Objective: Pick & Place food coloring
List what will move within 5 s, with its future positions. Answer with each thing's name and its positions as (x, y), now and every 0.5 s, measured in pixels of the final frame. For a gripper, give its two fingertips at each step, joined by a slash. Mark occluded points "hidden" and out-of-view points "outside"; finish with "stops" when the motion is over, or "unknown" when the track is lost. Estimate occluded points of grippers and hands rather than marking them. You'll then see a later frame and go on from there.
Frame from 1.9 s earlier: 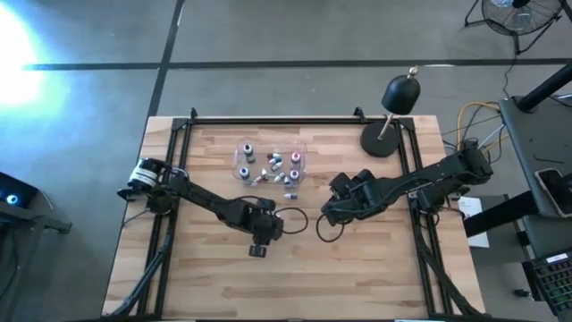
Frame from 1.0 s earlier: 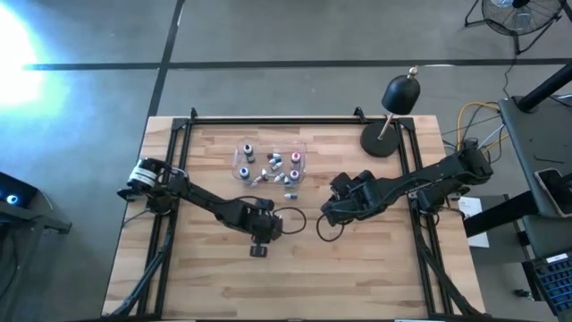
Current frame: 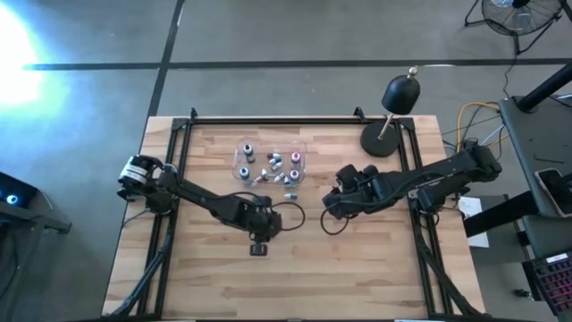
robot's left gripper: (274, 228)/(274, 233) (273, 231)/(273, 236) (274, 231)/(274, 236) (274, 233)/(274, 234) (278, 199)/(278, 199) (272, 153)/(274, 160) (263, 204)/(265, 212) (272, 213)/(276, 219) (265, 212)/(268, 220) (259, 213)/(262, 220) (259, 212)/(263, 219)
robot's right gripper: (335, 187)/(345, 180) (335, 187)/(346, 181) (336, 187)/(347, 181) (336, 187)/(348, 181) (336, 185)/(348, 179) (336, 185)/(348, 179) (320, 203)/(326, 191) (309, 220)/(312, 208) (295, 219)/(298, 207) (291, 201)/(296, 190) (292, 193)/(296, 183)

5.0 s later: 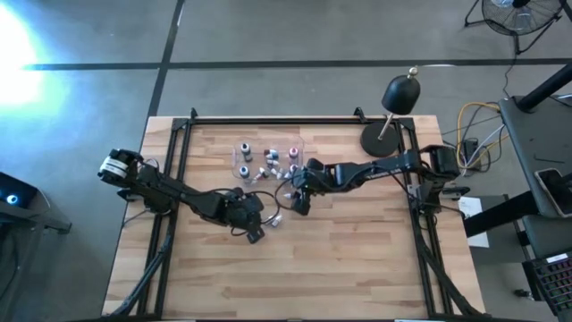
red food coloring bottle: (277, 220) (277, 220) (277, 220) hidden hidden hidden hidden (272, 154) stops
dark-capped food coloring bottle: (269, 220) (269, 220) (269, 220) (269, 220) (269, 220) (269, 220) hidden (265, 199) hidden hidden hidden
robot's left gripper: (259, 212)/(263, 219) (267, 217)/(270, 224) (256, 234)/(259, 241) (253, 238)/(257, 244) (251, 236)/(255, 242) (251, 235)/(255, 241) (251, 235)/(255, 241) (252, 235)/(256, 240) (265, 211)/(267, 219) (270, 203)/(271, 211) (270, 197)/(271, 205)
robot's right gripper: (292, 193)/(296, 183) (300, 211)/(302, 199) (286, 228)/(284, 215) (282, 226)/(278, 214) (283, 228)/(279, 218) (280, 223)/(279, 221) (275, 213)/(275, 211) (282, 156)/(288, 147) (305, 188)/(310, 175) (324, 194)/(333, 184) (325, 192)/(336, 182)

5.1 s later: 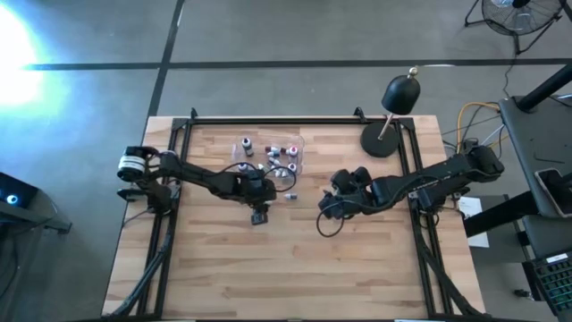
robot's left gripper: (271, 197)/(272, 204) (270, 198)/(271, 205) (273, 195)/(275, 202) (270, 197)/(273, 205) (270, 201)/(273, 208) (271, 205)/(272, 206) (278, 177)/(278, 178) (270, 153)/(274, 158) (269, 200)/(271, 206) (278, 205)/(280, 211) (280, 199)/(284, 204)
robot's right gripper: (325, 191)/(336, 181) (326, 189)/(338, 180) (327, 189)/(338, 180) (329, 190)/(339, 181) (330, 190)/(341, 182) (332, 189)/(343, 181) (333, 189)/(343, 181) (332, 191)/(342, 183) (318, 199)/(326, 192) (309, 202)/(317, 198) (299, 197)/(307, 195)

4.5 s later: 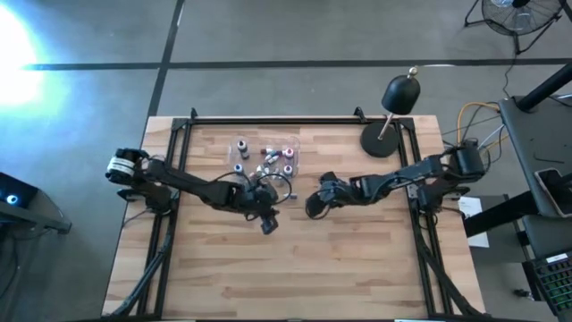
robot's left gripper: (278, 205)/(280, 211) (280, 199)/(284, 204) (282, 200)/(285, 205) (279, 206)/(282, 211) (279, 206)/(282, 212) (284, 202)/(287, 207) (293, 202)/(295, 208) (293, 200)/(295, 206) (288, 193)/(290, 200) (289, 201)/(288, 207) (289, 206)/(287, 212)
robot's right gripper: (309, 202)/(317, 198) (299, 197)/(307, 195) (286, 194)/(294, 191) (285, 205)/(292, 202) (283, 209)/(289, 204) (302, 200)/(310, 194) (321, 205)/(329, 199) stops

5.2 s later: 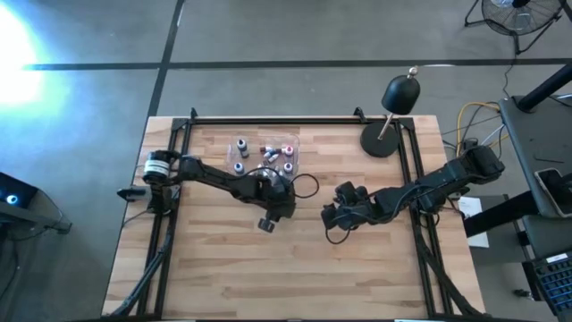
robot's left gripper: (289, 207)/(287, 213) (282, 187)/(283, 194) (280, 196)/(282, 202) (284, 197)/(284, 204) (284, 201)/(282, 207) (282, 198)/(280, 204) (276, 186)/(280, 191) (273, 190)/(278, 193) stops

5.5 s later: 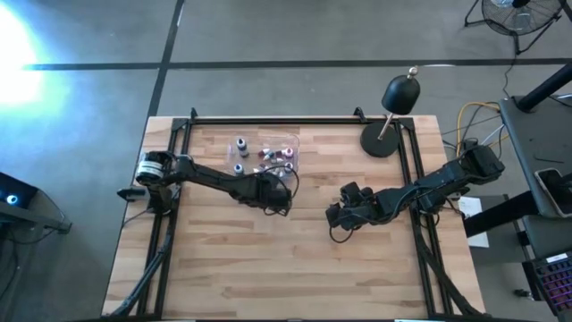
robot's left gripper: (270, 196)/(276, 199) (271, 196)/(276, 198) (273, 194)/(278, 197) (273, 196)/(278, 199) (276, 196)/(276, 196) (280, 189)/(280, 189) (267, 150)/(272, 152) (240, 142)/(247, 146) (257, 175)/(259, 182) (232, 162)/(233, 166) (224, 169)/(226, 173)
robot's right gripper: (331, 206)/(340, 200) (331, 205)/(340, 201) (331, 206)/(340, 201) (331, 207)/(340, 202) (331, 207)/(340, 202) (333, 208)/(342, 203) (333, 209)/(343, 204) (325, 209)/(333, 202) (333, 186)/(336, 176) (366, 171)/(365, 162) (379, 178)/(376, 168)

